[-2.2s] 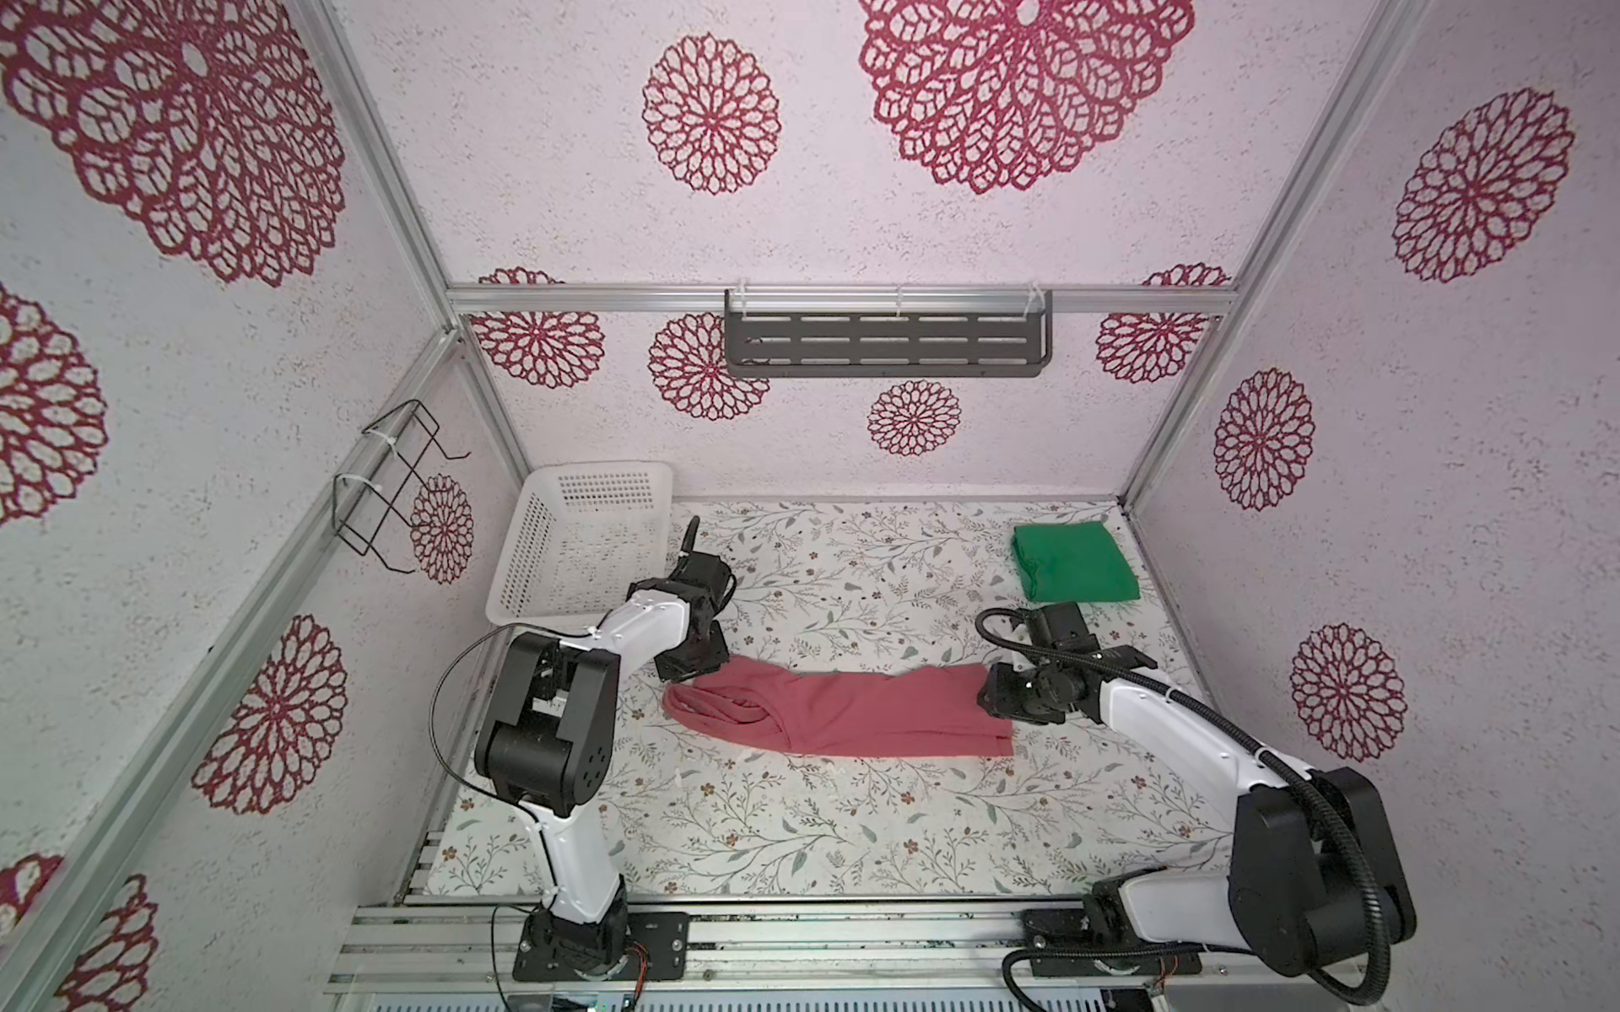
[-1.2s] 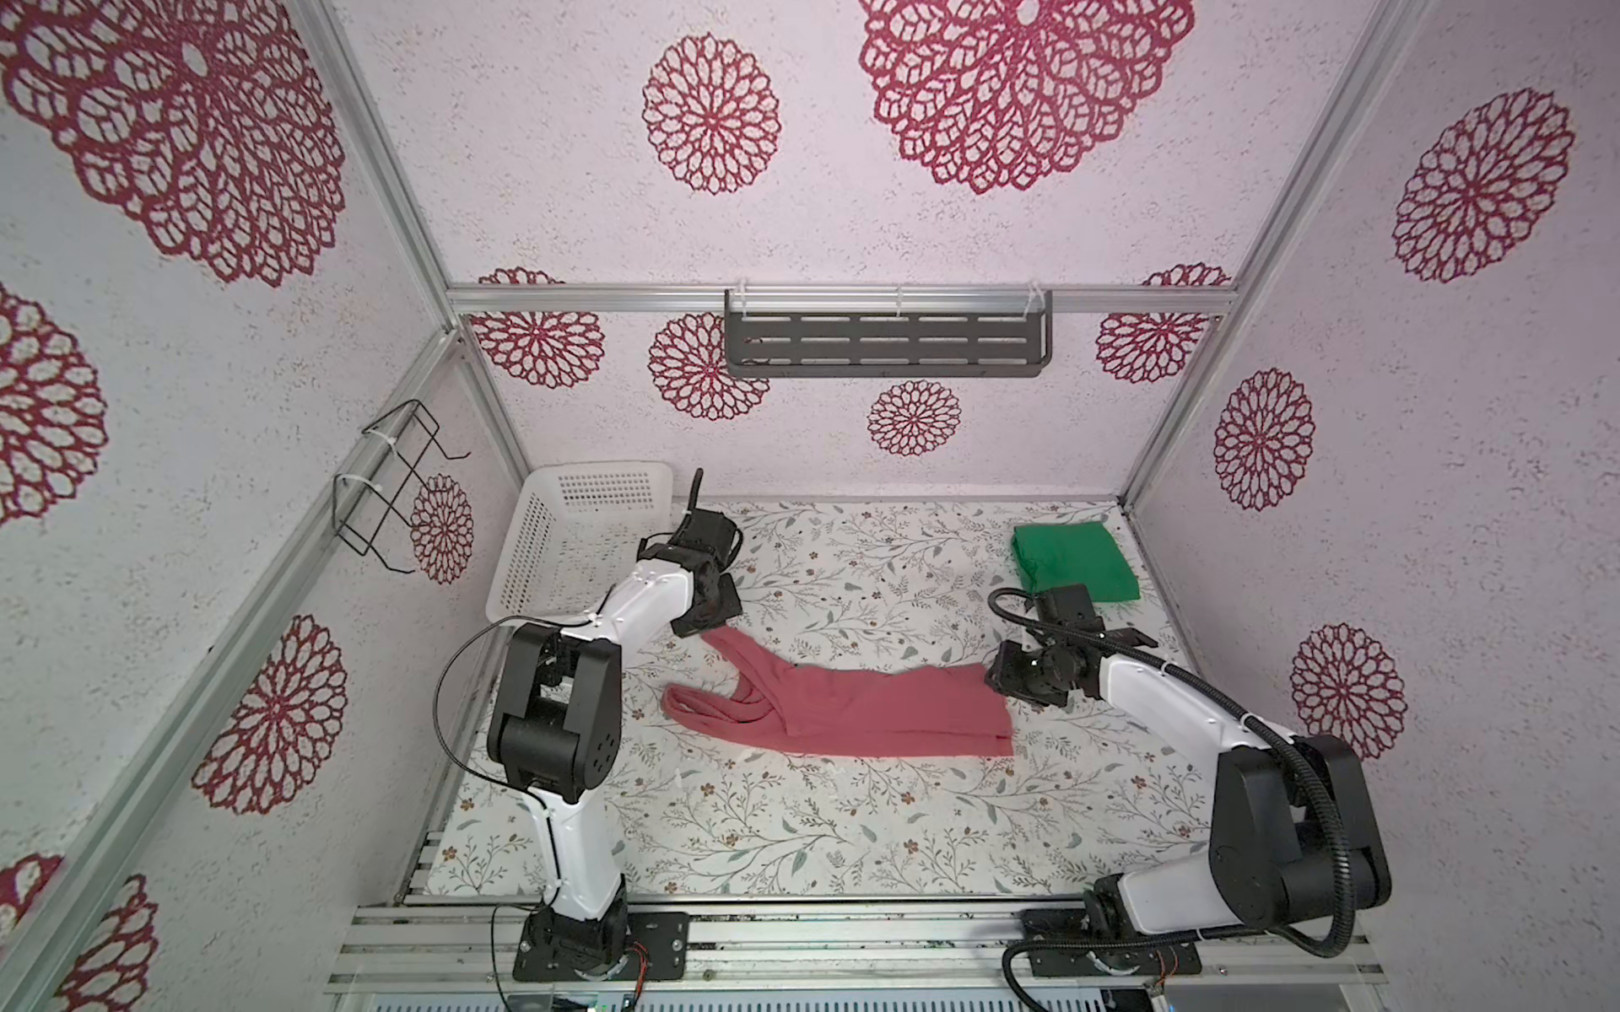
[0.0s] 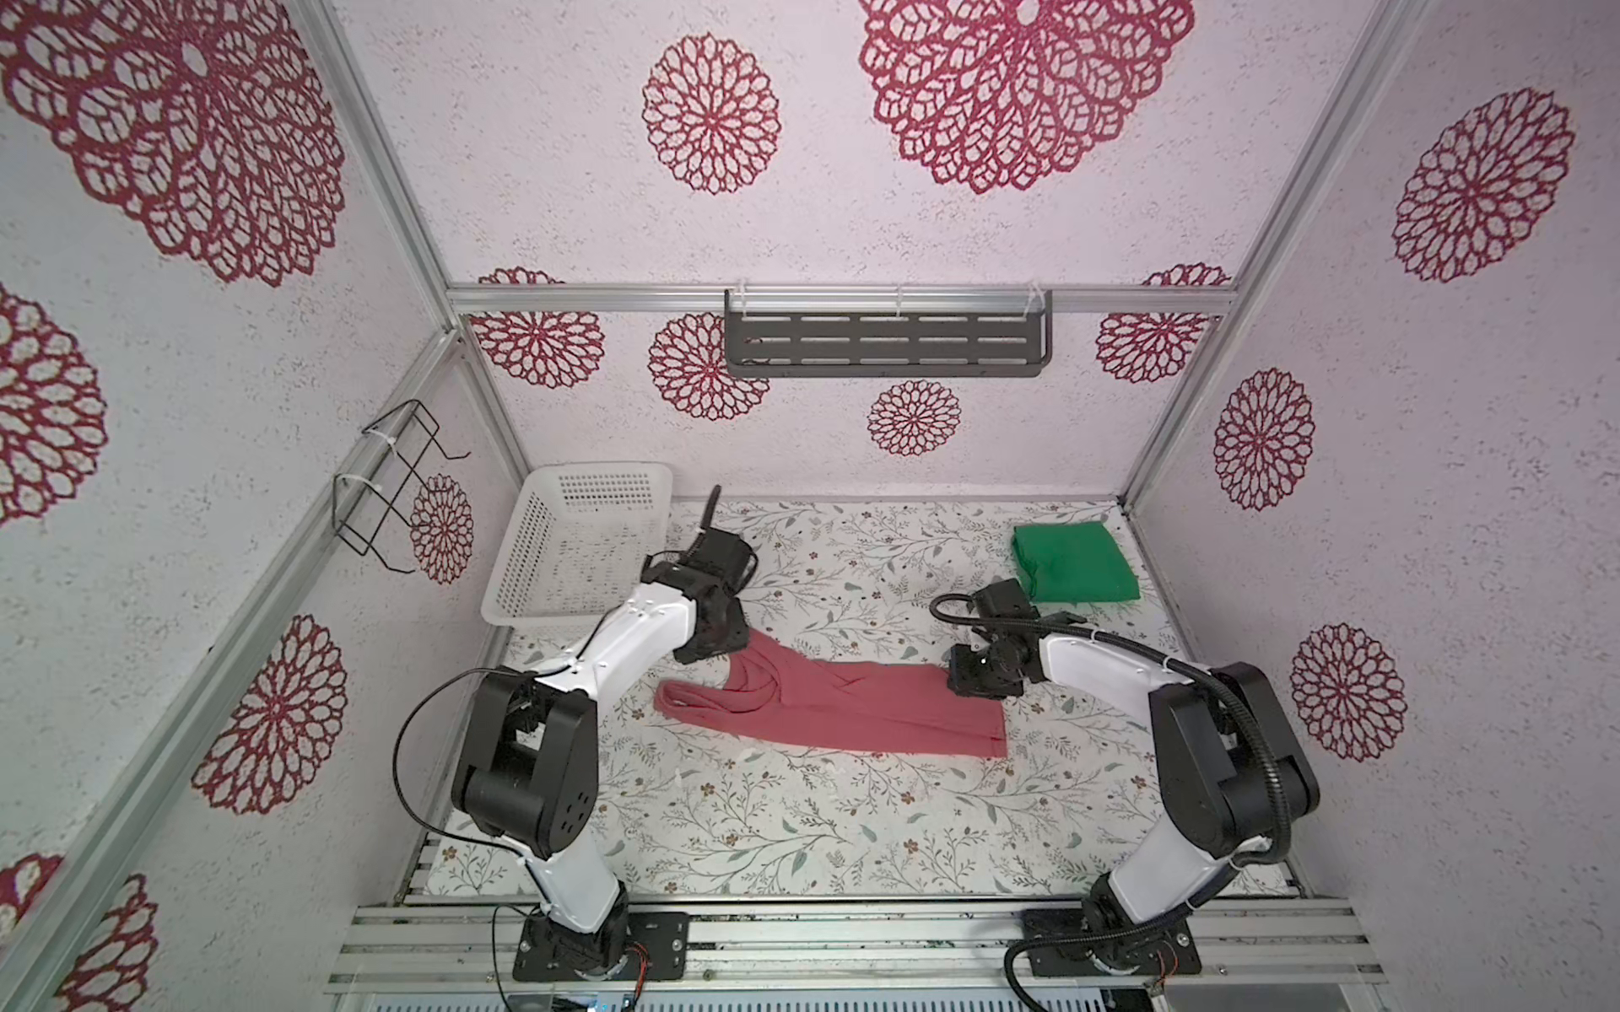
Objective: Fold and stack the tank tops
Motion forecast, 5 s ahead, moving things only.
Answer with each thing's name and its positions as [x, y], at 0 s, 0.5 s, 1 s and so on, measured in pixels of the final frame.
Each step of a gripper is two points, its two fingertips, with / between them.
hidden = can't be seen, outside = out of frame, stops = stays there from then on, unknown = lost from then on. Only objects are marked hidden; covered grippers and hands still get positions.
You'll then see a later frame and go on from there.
pink tank top: [840, 701] [843, 701] [848, 696] [873, 673] [882, 660] [878, 658] [864, 671] [856, 681] [856, 681] [856, 681] [852, 666]
robot's left gripper: [701, 649]/[731, 640] [782, 713]/[797, 708] [782, 704]/[798, 701] [804, 638]/[820, 637] [831, 606]/[867, 608] [847, 650]/[878, 649] [795, 683]/[832, 672] [806, 792]/[836, 771] [839, 813]/[849, 805] stops
robot's right gripper: [951, 683]/[966, 684] [976, 670]/[984, 672] [983, 664]/[993, 666] [962, 715]/[973, 716] [921, 736]/[955, 743] [916, 719]/[932, 720] [863, 771]/[887, 771] [931, 759]/[952, 763] [931, 790]/[951, 794] [930, 778]/[935, 779] [920, 797]/[921, 797]

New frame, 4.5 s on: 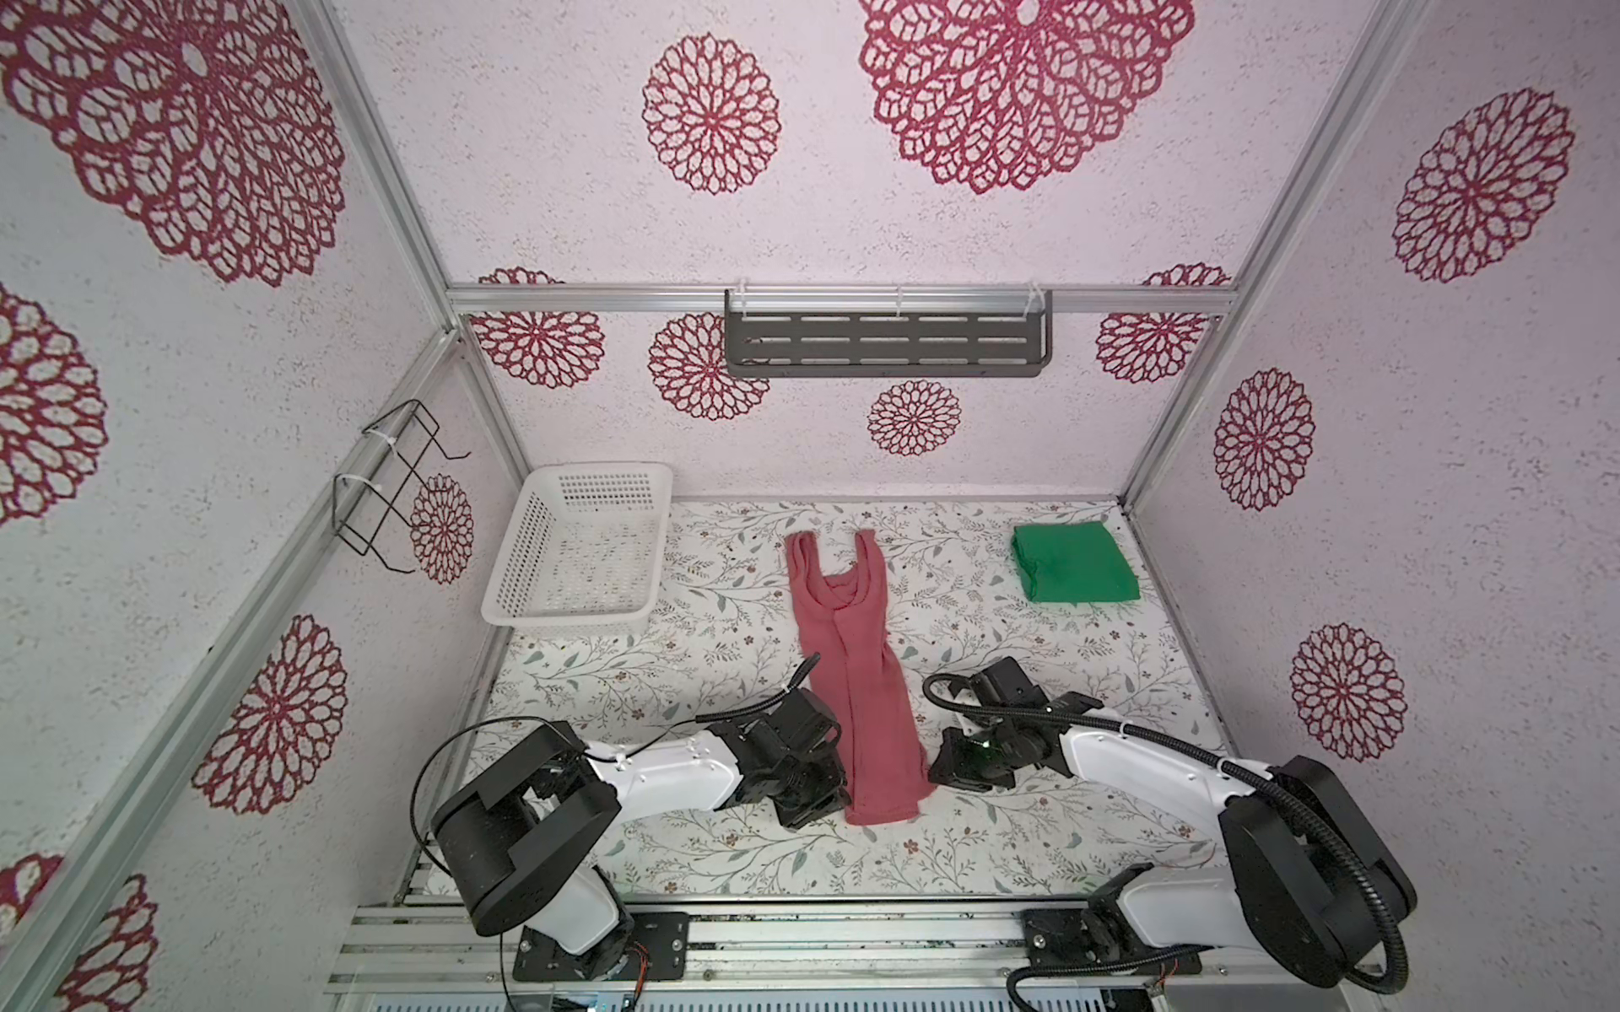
pink tank top: [856, 681] [852, 666] [848, 651] [845, 639] [844, 638] [843, 638] [843, 638] [842, 640] stops
robot's left gripper: [847, 804]/[849, 803] [838, 811]/[839, 810] [809, 716]/[810, 715] [806, 651]/[807, 650] [777, 611]/[799, 596] [804, 655]/[817, 648] [803, 712]/[816, 704] [802, 710]/[803, 709] [797, 716]/[801, 714] [776, 758]/[804, 735] [803, 739]/[818, 721]
robot's right gripper: [930, 778]/[935, 779] [920, 797]/[921, 797] [915, 703]/[915, 703] [894, 631]/[894, 631] [884, 586]/[907, 584] [898, 656]/[910, 657] [882, 678]/[891, 679] [901, 687]/[901, 687] [907, 694]/[921, 695] [887, 731]/[905, 738] [880, 717]/[896, 726]

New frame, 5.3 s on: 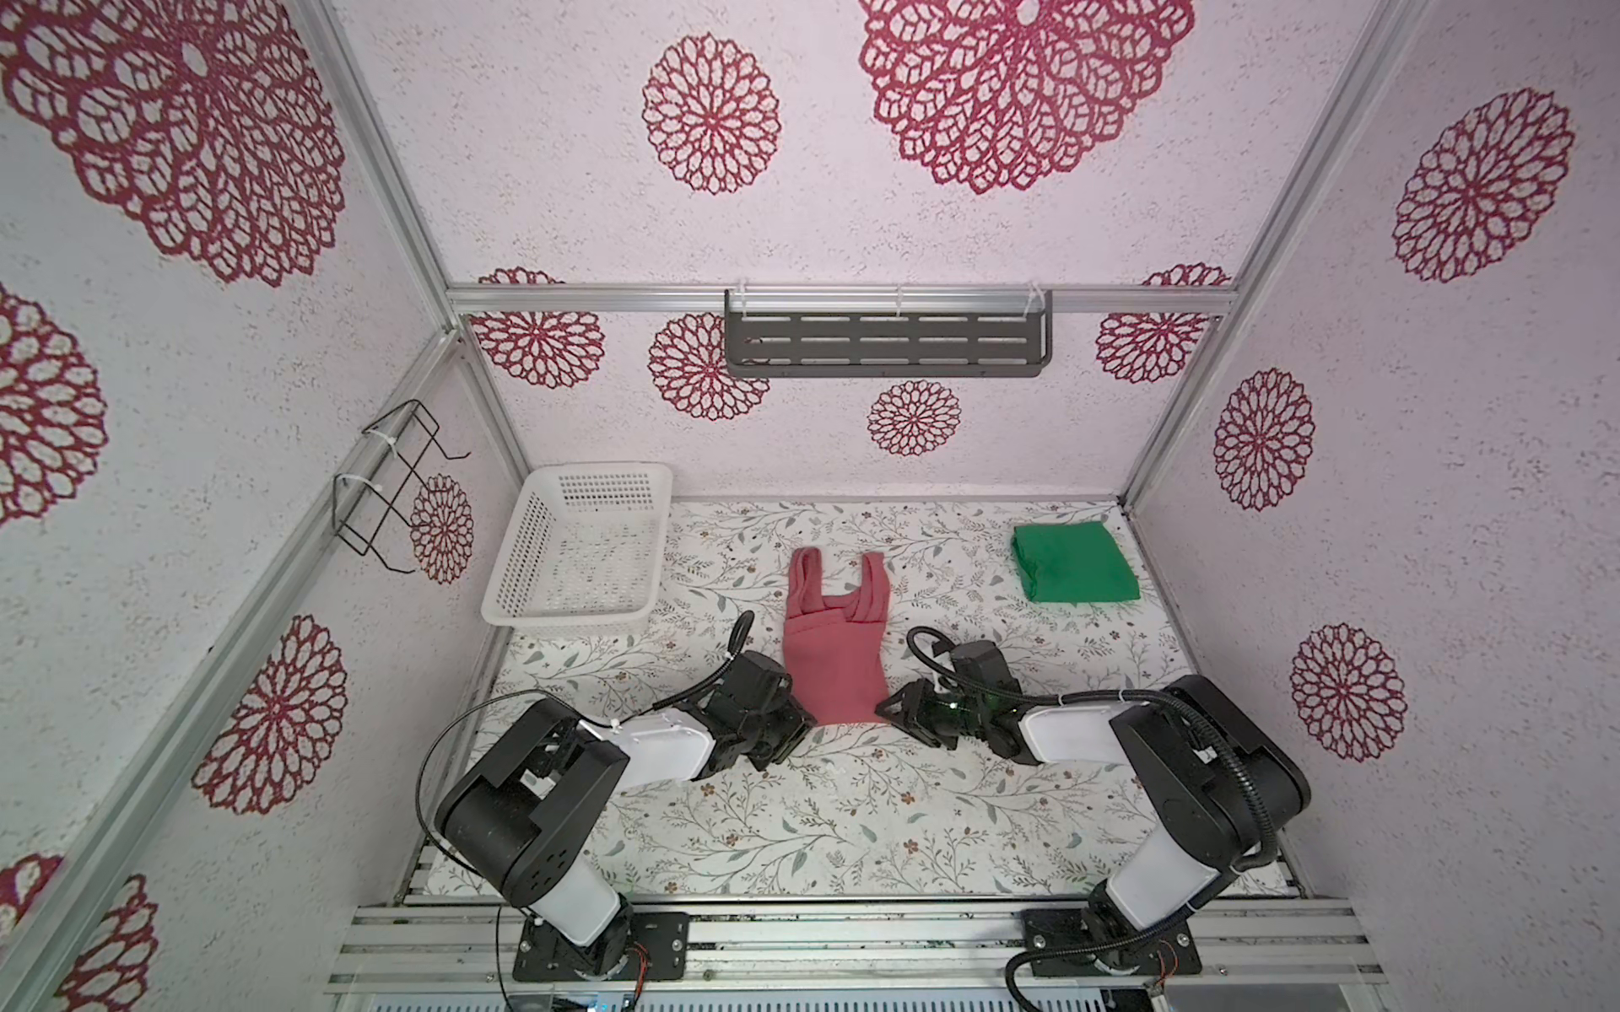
pink tank top: [835, 650] [835, 650] [836, 676] [843, 693] [842, 691] [835, 709] [835, 707] [833, 695] [838, 682] [845, 668] [843, 668]
robot's left gripper: [800, 735]/[812, 721] [799, 725]/[800, 725] [798, 746]/[798, 745] [794, 677]/[795, 677] [795, 663]/[796, 663] [779, 727]/[780, 726] [770, 716]/[770, 715] [782, 664]/[783, 664] [802, 637]/[803, 636] [793, 624]/[819, 614] [802, 673]/[825, 666]
robot's right gripper: [876, 711]/[890, 721] [884, 717]/[884, 718] [892, 733]/[893, 733] [910, 684]/[910, 684] [911, 663]/[911, 663] [891, 748]/[892, 748] [883, 742]/[883, 742] [890, 688]/[890, 688] [905, 670]/[905, 671] [919, 639]/[932, 645] [857, 689]/[870, 694]

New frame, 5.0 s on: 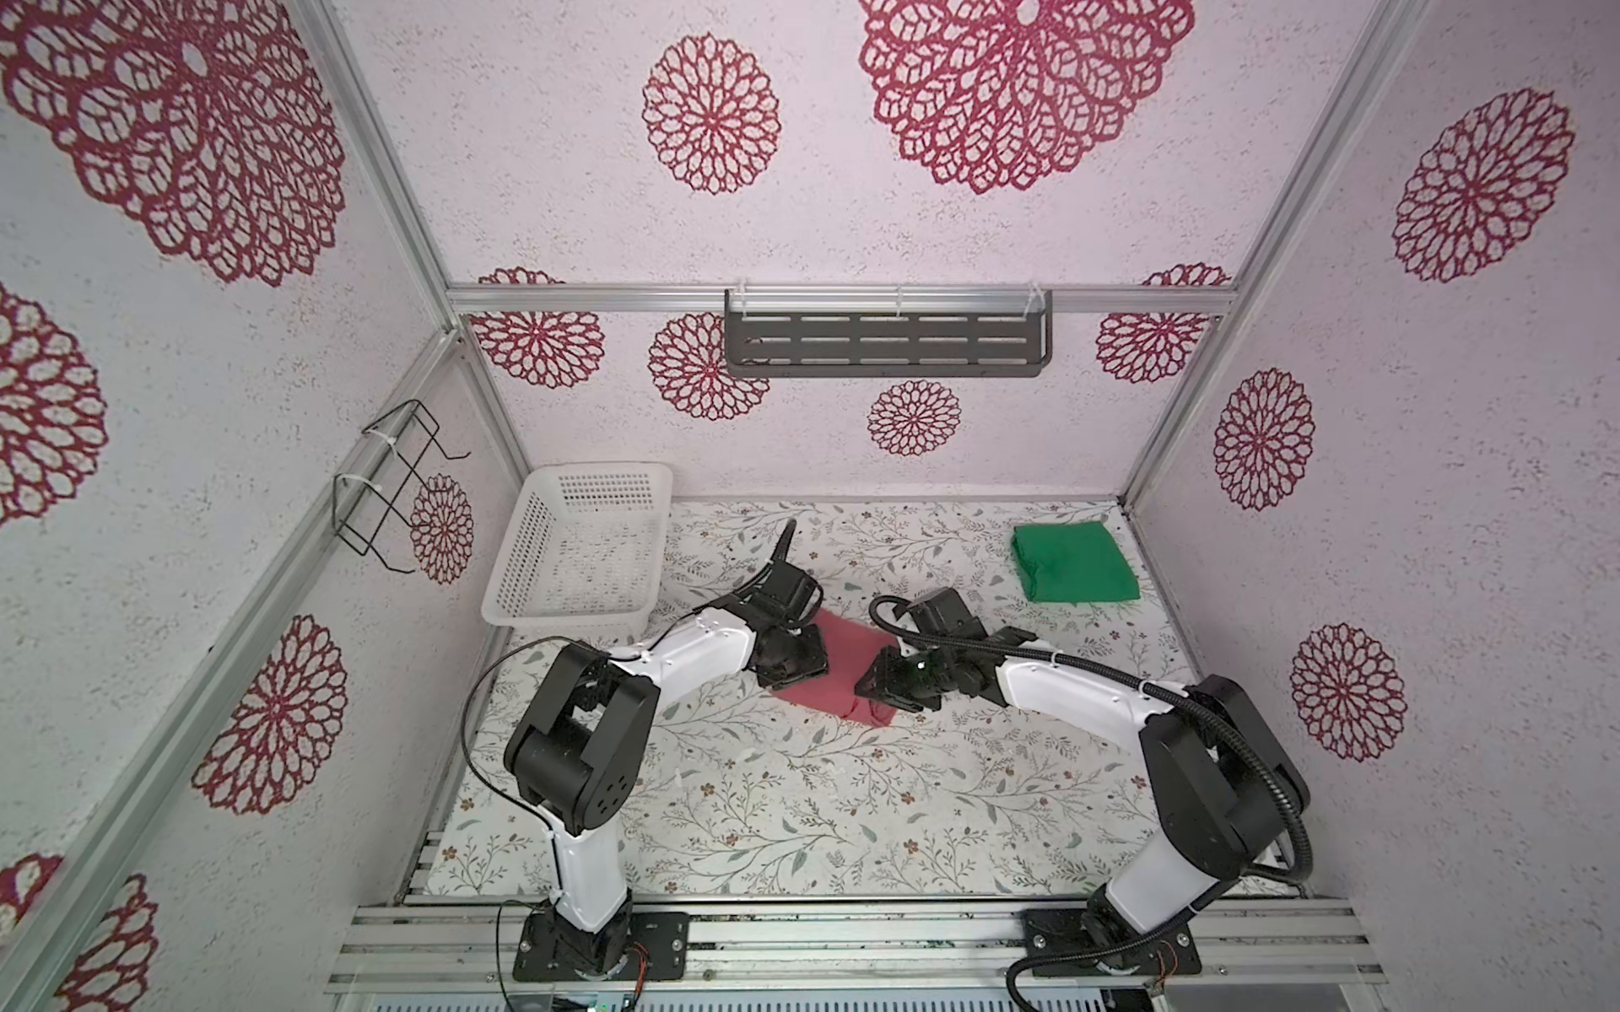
pink tank top: [843, 668] [847, 678] [856, 691] [858, 693] [858, 693] [858, 695] [864, 698] stops
robot's left gripper: [802, 673]/[825, 666] [801, 695]/[821, 688] [815, 706]/[846, 697] [806, 670]/[832, 660] [799, 679]/[825, 669] [812, 663]/[825, 659] [819, 665]/[821, 665] [806, 666]/[834, 658] [790, 730]/[816, 720] [815, 730]/[817, 729] [824, 731]/[830, 729]
robot's right gripper: [857, 689]/[870, 694] [888, 724]/[889, 724] [916, 710]/[928, 715] [890, 679]/[900, 684] [951, 699]/[960, 705] [910, 661]/[922, 668] [932, 675]/[933, 675] [935, 673]/[952, 682] [900, 772]/[914, 779] [903, 763]/[903, 763] [935, 760]/[938, 761]

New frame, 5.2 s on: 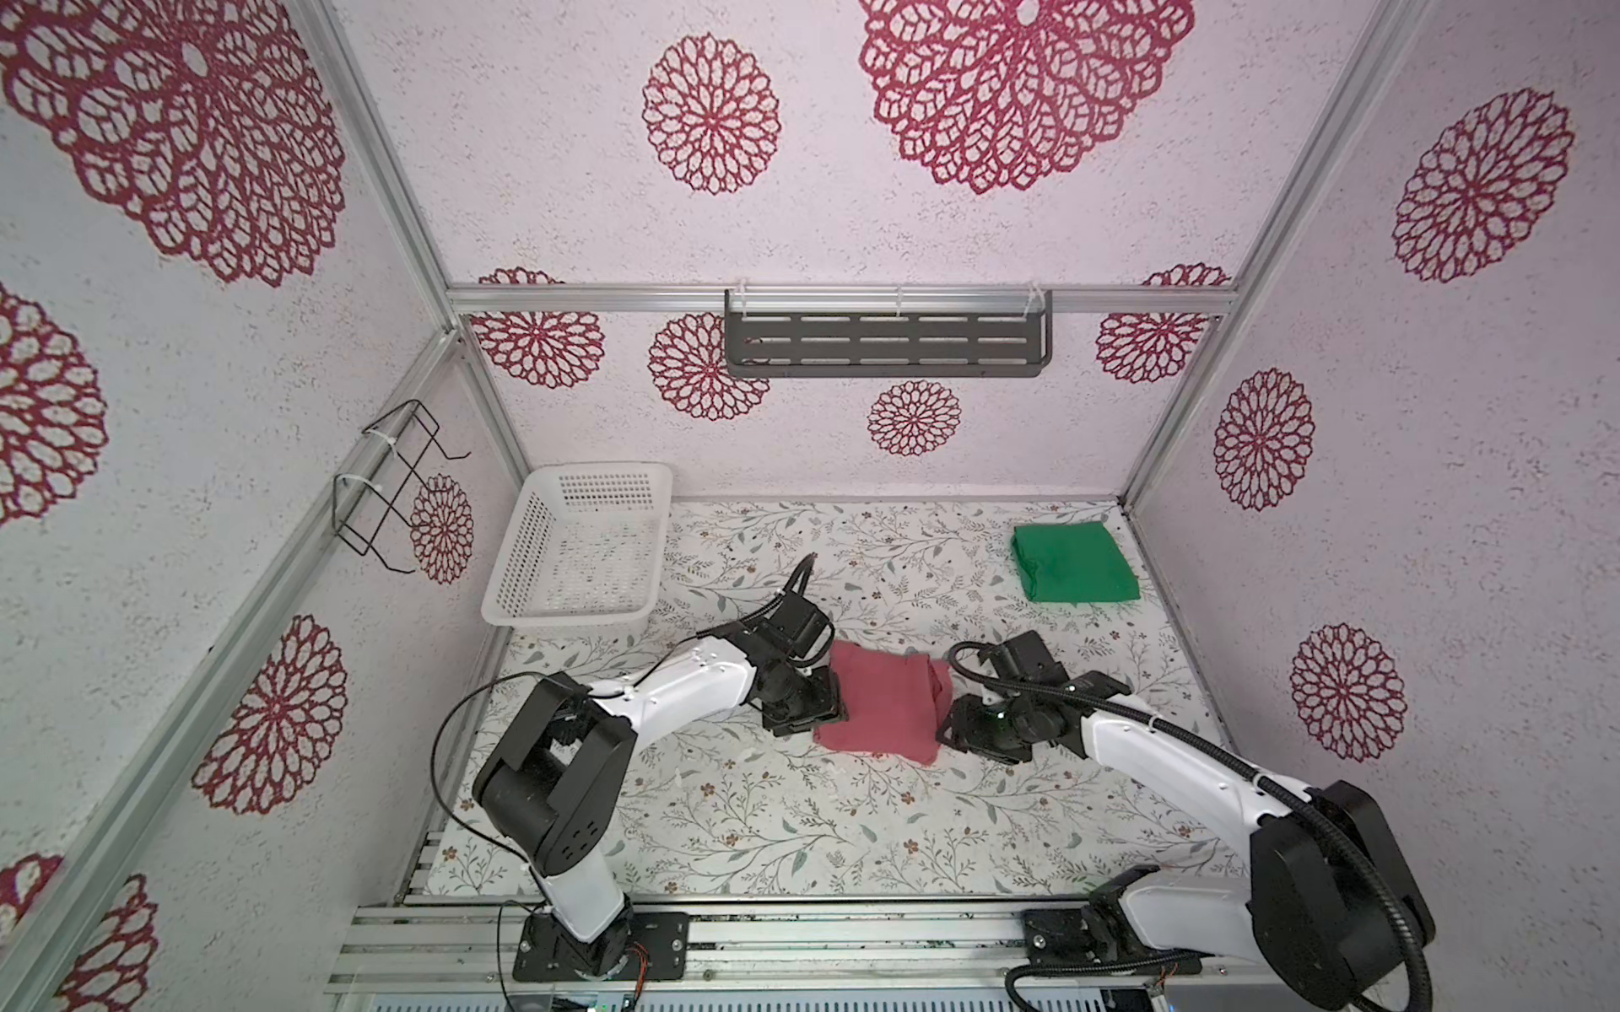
pink tank top: [881, 701] [883, 701] [885, 702] [888, 705] [904, 678] [980, 592] [1035, 549] [1050, 541] [1073, 539] [1083, 552] [1086, 552]
robot's left gripper: [812, 726]/[847, 716] [801, 685]/[849, 674] [839, 706]/[874, 698] [856, 707]/[862, 706] [879, 671]/[884, 670] [960, 580]/[965, 579] [1004, 550]/[1008, 549] [1023, 539]/[1027, 538] [1004, 549]/[1040, 551] [909, 510]/[961, 512] [734, 486]/[801, 481]
robot's right gripper: [937, 737]/[966, 745] [931, 698]/[971, 715] [909, 693]/[945, 712] [905, 701]/[915, 705] [917, 674]/[921, 675] [996, 592]/[999, 593] [1058, 538]/[1061, 538] [1082, 528]/[1085, 528] [1097, 525]/[1100, 525] [1100, 539]/[1118, 543] [1129, 504]/[1189, 517]

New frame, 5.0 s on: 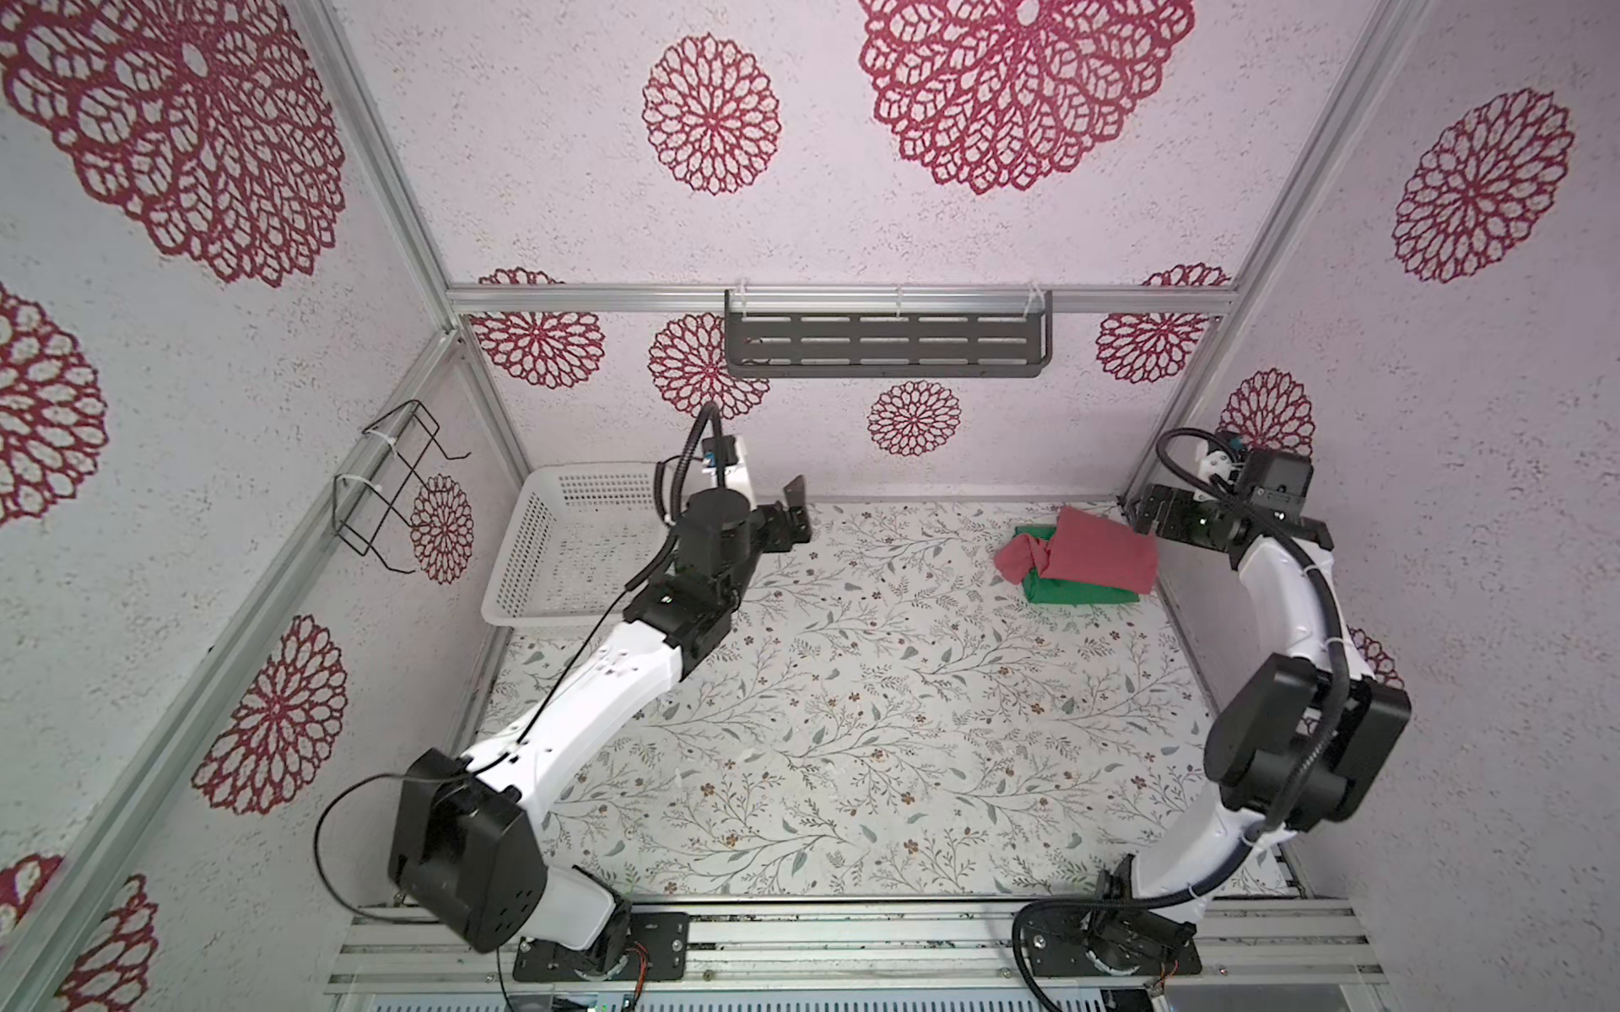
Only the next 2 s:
robot's left gripper: [734, 485]/[801, 481] [547, 640]/[612, 621] [530, 644]/[592, 622] [530, 649]/[592, 624] [546, 640]/[607, 618]
robot's right gripper: [1129, 504]/[1189, 517] [1026, 664]/[1090, 665] [1031, 646]/[1096, 649] [1048, 647]/[1113, 655] [1047, 638]/[1111, 646]

